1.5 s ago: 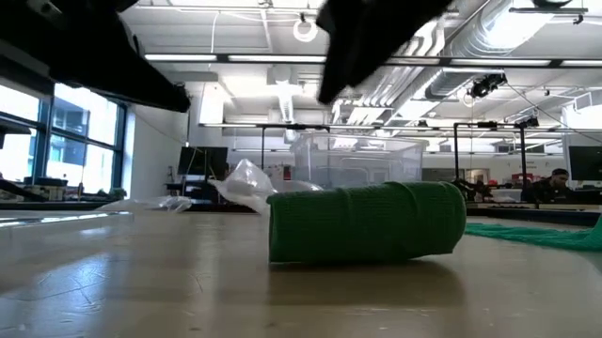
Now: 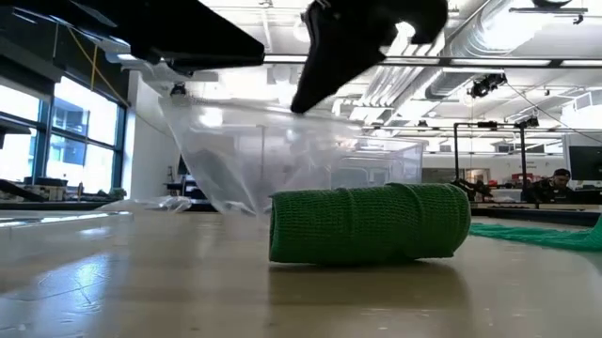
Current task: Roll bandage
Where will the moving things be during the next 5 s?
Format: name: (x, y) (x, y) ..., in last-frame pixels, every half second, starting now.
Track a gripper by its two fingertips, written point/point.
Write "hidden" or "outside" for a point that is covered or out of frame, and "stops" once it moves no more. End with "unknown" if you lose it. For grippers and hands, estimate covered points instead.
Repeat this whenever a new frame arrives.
green bandage roll: (368, 224) (368, 224) (368, 224) (368, 224) (368, 224) (368, 224) (370, 225) (375, 225) stops
clear zip bag: (258, 154) (265, 156) (272, 158) (283, 160) (305, 178) (325, 207) (324, 197) (322, 174) (320, 150) (334, 166) (347, 183)
robot's left gripper: (265, 60)/(264, 56) (257, 99)/(254, 94) (273, 87)/(273, 81) (260, 121)/(260, 121) (261, 128)/(260, 129) (250, 167)/(246, 169) (183, 191)/(172, 197) (180, 174)/(170, 180) (260, 74)/(260, 74) (289, 52)/(290, 45) (284, 86)/(283, 81)
robot's right gripper: (298, 109)/(298, 109) (294, 105)/(294, 105) (304, 114)/(304, 114) (303, 114)/(303, 114) (284, 102)/(284, 102) (288, 107)/(288, 107) (252, 198)/(266, 185) (308, 214)/(308, 213) (326, 93)/(326, 93) (313, 73)/(313, 73) (303, 65)/(303, 65)

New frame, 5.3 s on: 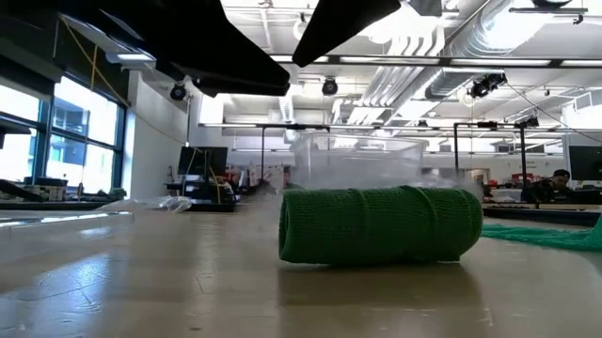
clear zip bag: (356, 192) (364, 199) (370, 204) (372, 200) (360, 179) (376, 201) (377, 207) (372, 207) (384, 202) (372, 152) (384, 155)
robot's left gripper: (288, 90)/(288, 83) (259, 125)/(255, 122) (178, 137)/(174, 134) (182, 132)/(179, 129) (238, 78)/(238, 72) (320, 128)/(324, 122) (329, 171)/(333, 167) (317, 229)/(322, 226) (318, 97)/(318, 93) (353, 79)/(355, 84) (322, 114)/(323, 122)
robot's right gripper: (299, 61)/(299, 61) (323, 129)/(322, 129) (279, 186)/(293, 187) (369, 234)/(369, 233) (346, 134)/(346, 134) (355, 117)/(355, 117) (469, 216)/(454, 207) (454, 268)/(443, 256) (436, 174)/(436, 174) (427, 89)/(427, 89) (428, 89)/(428, 89)

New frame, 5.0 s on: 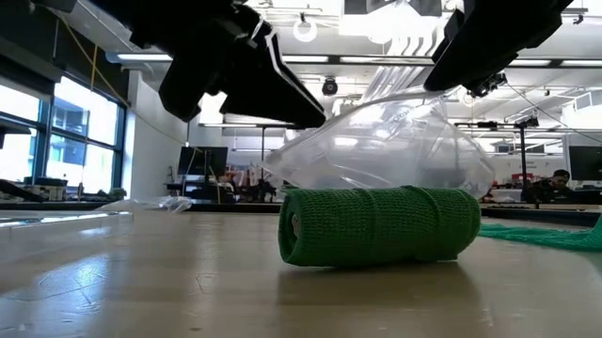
clear zip bag: (384, 155) (411, 143) (428, 136) (428, 155) (287, 177) (320, 161) (329, 158) (329, 158) (345, 152) (318, 151) (307, 129)
robot's left gripper: (322, 114)/(323, 122) (326, 132)/(326, 140) (367, 162)/(372, 170) (363, 173)/(363, 173) (271, 185)/(271, 185) (300, 162)/(300, 162) (298, 115)/(298, 113) (314, 115)/(316, 114) (289, 158)/(290, 158) (302, 182)/(303, 182) (270, 105)/(270, 105)
robot's right gripper: (428, 89)/(428, 89) (416, 70)/(416, 70) (408, 54)/(408, 54) (423, 79)/(423, 79) (378, 45)/(370, 61) (346, 116)/(345, 119) (372, 127)/(372, 127) (372, 123)/(372, 123) (358, 95)/(358, 95) (354, 97)/(354, 98) (400, 95)/(379, 97)

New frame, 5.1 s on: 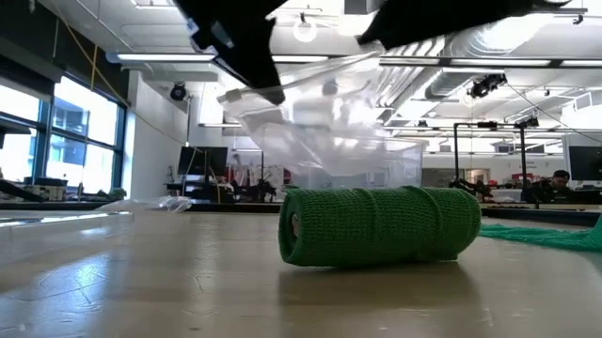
green bandage roll: (378, 226) (378, 226) (378, 226) (378, 226) (378, 225) (371, 200) (359, 160) (347, 120) (344, 115) (334, 115) (321, 118)
clear zip bag: (310, 118) (320, 127) (300, 120) (262, 156) (244, 172) (248, 173) (258, 174) (267, 175) (277, 171) (283, 141) (288, 137)
robot's left gripper: (281, 101)/(281, 101) (302, 93)/(302, 93) (299, 64)/(299, 64) (252, 127)/(252, 127) (222, 156)/(222, 156) (227, 161)/(227, 161) (264, 152)/(264, 152) (264, 153)/(264, 153) (278, 147)/(278, 147) (301, 119)/(301, 119) (328, 105)/(328, 105)
robot's right gripper: (380, 51)/(358, 48) (330, 74)/(320, 65) (352, 131)/(333, 121) (394, 20)/(356, 45) (460, 183)/(406, 186) (412, 242)/(399, 239) (370, 118)/(370, 119) (366, 117)/(366, 118) (375, 116)/(374, 118) (370, 134)/(370, 135) (323, 90)/(329, 98)

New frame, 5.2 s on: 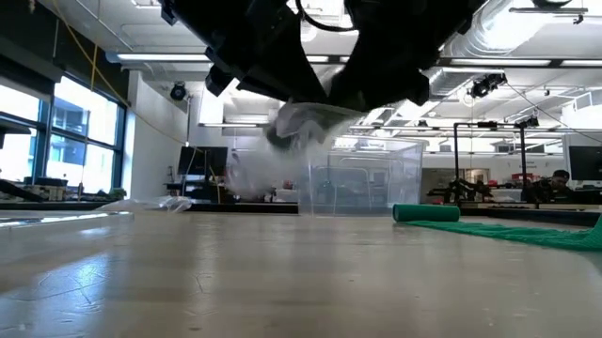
green bandage roll: (316, 120) (307, 172) (324, 144) (332, 165) (325, 176) (332, 159) (323, 143) (313, 143) (302, 143) (295, 133) (296, 128)
clear zip bag: (290, 144) (293, 159) (302, 126) (318, 137) (325, 142) (331, 128) (322, 114) (317, 109) (312, 105) (309, 100) (310, 94)
robot's left gripper: (326, 109)/(326, 109) (286, 117)/(286, 117) (285, 79)/(285, 79) (295, 87)/(295, 87) (277, 41)/(279, 29) (221, 24)/(221, 16) (256, 75)/(266, 71) (276, 45)/(281, 38) (283, 22)/(283, 22) (283, 2)/(283, 2) (283, 1)/(283, 1)
robot's right gripper: (334, 99)/(343, 114) (354, 50)/(356, 76) outside (321, 101)/(315, 96) (331, 116)/(331, 116) (324, 45)/(324, 45) (325, 38)/(325, 38) (330, 41)/(330, 41) (352, 51)/(352, 51) (384, 28)/(376, 35) outside

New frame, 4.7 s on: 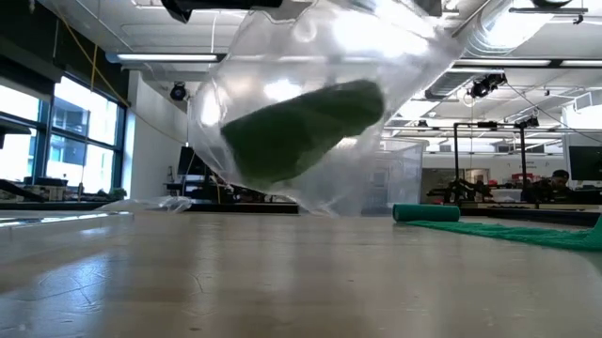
green bandage roll: (297, 130) (295, 128) (279, 119) (266, 114) (264, 120) (249, 127) (242, 131) (244, 132) (264, 136) (290, 134) (281, 116)
clear zip bag: (313, 97) (309, 93) (302, 90) (294, 89) (285, 93) (262, 97) (253, 103) (254, 104) (273, 105) (293, 100) (294, 90)
robot's left gripper: (283, 1)/(283, 1) outside outside outside outside outside outside outside outside outside outside
robot's right gripper: outside outside outside outside outside outside outside (314, 8)/(314, 9) (335, 8)/(335, 8) outside outside

